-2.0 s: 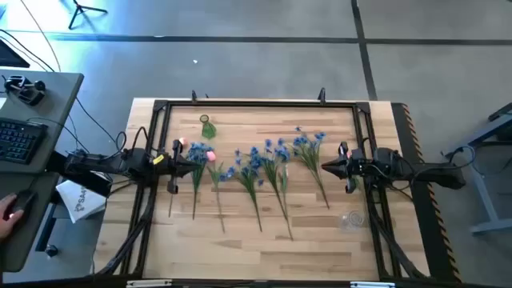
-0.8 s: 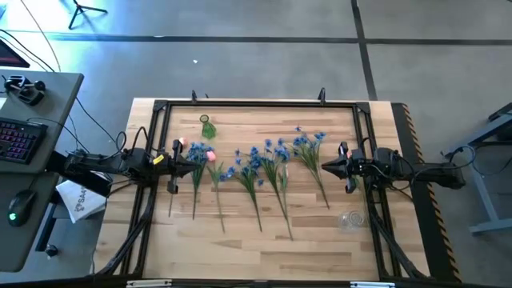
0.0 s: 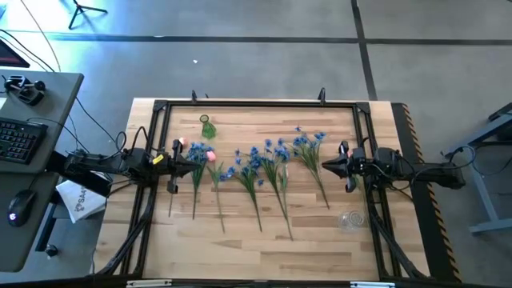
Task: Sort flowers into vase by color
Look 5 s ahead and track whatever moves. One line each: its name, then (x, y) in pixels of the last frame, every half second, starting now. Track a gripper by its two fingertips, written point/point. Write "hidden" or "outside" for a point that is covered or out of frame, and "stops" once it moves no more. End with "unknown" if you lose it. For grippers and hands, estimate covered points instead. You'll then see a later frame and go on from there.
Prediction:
blue flower bunch: (310, 160) (310, 160) (310, 160) (310, 160) (303, 164) (306, 152) (321, 147) (335, 171) (350, 195) (352, 206) (336, 198)
robot's left gripper: (200, 166)/(200, 166) (200, 166)/(200, 166) (200, 166)/(200, 166) (201, 163)/(201, 163) (199, 161)/(199, 161) (200, 158)/(200, 158) (216, 166)/(216, 166) stops
robot's right gripper: (322, 165)/(322, 163) (337, 152)/(336, 151) (316, 168)/(320, 163) (319, 182)/(329, 174) (319, 181)/(320, 180) (319, 164)/(320, 164) (330, 175)/(330, 175) (350, 199)/(350, 199) (356, 210)/(356, 210) (352, 210)/(352, 210) (350, 207)/(350, 207)

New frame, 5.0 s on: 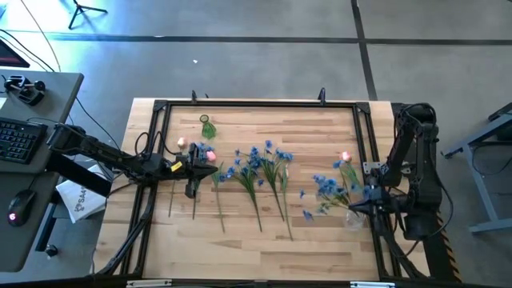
blue flower bunch: (336, 198) (343, 203) (352, 208) (365, 210) (374, 212) (363, 216) (349, 219) (338, 217) (326, 215) (320, 211) (319, 208)
clear glass vase: (354, 220) (354, 221) (354, 221) (355, 222) (355, 223) (348, 223) (330, 223) (325, 225) (320, 226) stops
robot's right gripper: (350, 207)/(350, 207) (350, 210)/(350, 206) (355, 218)/(355, 210) (360, 219)/(361, 213) (361, 219)/(361, 216) (347, 222)/(347, 221) (334, 226)/(334, 226) (325, 228)/(325, 228) (321, 225)/(321, 225) (322, 223)/(321, 215) (341, 206)/(342, 199)

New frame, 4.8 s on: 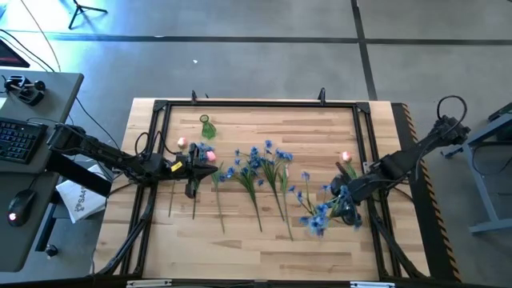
blue flower bunch: (321, 209) (317, 208) (311, 218) (310, 211) stops
pink tulip: (176, 173) (176, 173) (176, 173) (176, 173) (176, 173) (176, 173) (177, 159) (178, 143) (192, 120) (208, 98) (199, 94)
robot's left gripper: (218, 169)/(218, 169) (218, 164)/(218, 164) (218, 153)/(218, 153) (196, 151)/(196, 151) (176, 162)/(181, 163) (175, 158)/(183, 161) (176, 160)/(179, 162) (171, 150)/(171, 150) (206, 115)/(206, 115) (194, 83)/(194, 83) (195, 87)/(195, 87)
robot's right gripper: (331, 215)/(330, 207) (349, 188)/(354, 183) (345, 173)/(349, 168) (328, 167)/(331, 161) (313, 156)/(320, 147) (309, 162)/(316, 153) (314, 166)/(321, 157) stops

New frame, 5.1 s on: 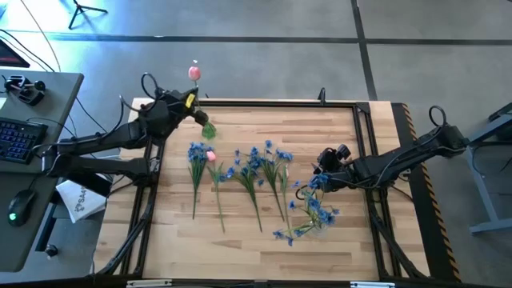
blue flower bunch: (198, 173) (198, 173) (198, 173) (198, 173) (198, 173) (198, 173) (221, 162) (244, 150) (261, 125) (284, 115) (295, 116)
robot's left gripper: (197, 89)/(197, 89) (194, 89)/(198, 92) (189, 109)/(195, 113) (200, 148)/(203, 152) (191, 175)/(196, 178) (193, 180)/(201, 183) (202, 178)/(203, 179) (236, 161)/(236, 161) (258, 134)/(258, 134) (281, 129)/(281, 129) (291, 131)/(291, 132)
robot's right gripper: (312, 164)/(320, 155) (312, 164)/(320, 155) (312, 164)/(320, 155) (311, 168)/(319, 159) (311, 168)/(318, 158) (311, 166)/(319, 157) (310, 167)/(318, 158) (305, 161)/(311, 151) (290, 138)/(294, 128) (284, 146)/(285, 134) (282, 146)/(282, 137)

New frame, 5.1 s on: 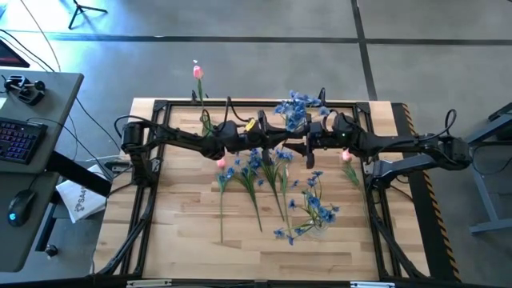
blue flower bunch: (297, 117) (313, 109) (347, 137) (354, 174) (344, 200) (333, 208) (334, 213) (337, 216) (338, 215) (334, 213) (333, 209)
robot's left gripper: (291, 131)/(291, 132) (284, 135)/(285, 142) (257, 152)/(260, 159) (249, 153)/(252, 159) (249, 154)/(252, 160) (249, 154)/(253, 160) (249, 154)/(253, 160) (249, 154)/(253, 160) (246, 154)/(250, 160) (207, 156)/(213, 161) (217, 187)/(223, 192)
robot's right gripper: (282, 144)/(282, 138) (296, 132)/(296, 132) (333, 163)/(333, 163) (340, 201)/(340, 201) (326, 215)/(326, 215) (323, 221)/(322, 216) (336, 233)/(333, 221) (353, 214)/(355, 207) (349, 177)/(353, 173) (335, 177)/(338, 174) (329, 170)/(333, 168)

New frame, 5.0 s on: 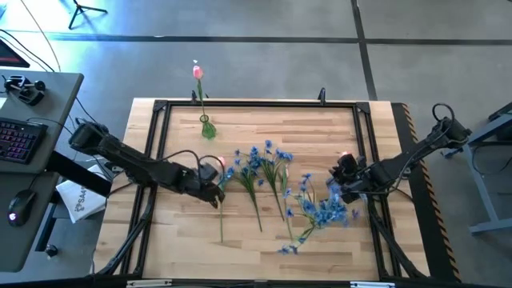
blue flower bunch: (307, 214) (307, 214) (308, 213) (310, 211) (310, 211) (310, 211) (310, 211) (310, 211) (310, 211) (309, 211) (307, 202)
blue flower bunch: (333, 209) (333, 209) (335, 213) (338, 220) (338, 220) (338, 220) (338, 220) (338, 220) (338, 220) (338, 220) (335, 209)
pink tulip: (222, 194) (222, 194) (215, 179) (205, 152) (207, 133) (209, 113) (204, 96) (200, 89) (199, 94) (198, 98) (198, 98)
robot's left gripper: (217, 187)/(223, 192) (218, 191)/(225, 196) (216, 191)/(217, 192) (205, 153)/(205, 153) (228, 152)/(228, 152) (235, 123)/(235, 123) (202, 98)/(202, 98) (201, 91)/(201, 91) (199, 100)/(203, 102) (199, 109)/(203, 113) (223, 150)/(225, 154)
robot's right gripper: (329, 170)/(333, 168) (322, 171)/(325, 169) (311, 174)/(313, 171) (310, 175)/(312, 172) (309, 176)/(311, 173) (308, 177)/(310, 174) (308, 177)/(310, 174) (308, 177)/(310, 174) (308, 178)/(310, 174) (310, 178)/(312, 174) (325, 175)/(328, 171)

